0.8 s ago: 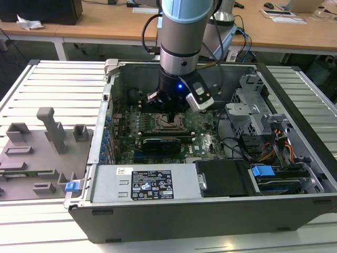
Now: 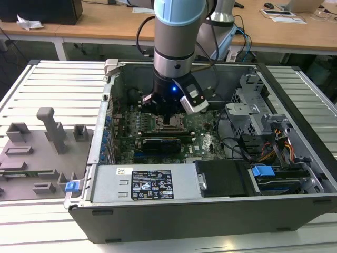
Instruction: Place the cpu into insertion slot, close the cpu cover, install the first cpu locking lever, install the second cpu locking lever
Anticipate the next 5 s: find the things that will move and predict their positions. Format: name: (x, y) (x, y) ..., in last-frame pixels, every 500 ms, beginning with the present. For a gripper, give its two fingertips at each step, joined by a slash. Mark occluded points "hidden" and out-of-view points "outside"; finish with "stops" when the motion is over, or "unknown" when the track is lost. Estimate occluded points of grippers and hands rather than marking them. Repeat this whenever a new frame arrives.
metal cpu locking lever: (172, 126) (171, 127) (170, 128) (169, 129) stops
gripper: (167, 123)/(166, 123) (165, 124)/(165, 124) (161, 127)/(161, 127) (160, 129)/(160, 129) (157, 130)/(157, 130) (157, 131)/(157, 131) (156, 131)/(156, 131) (155, 132)/(155, 132) (155, 131)/(155, 131) (154, 130)/(154, 130) (154, 128)/(154, 128)

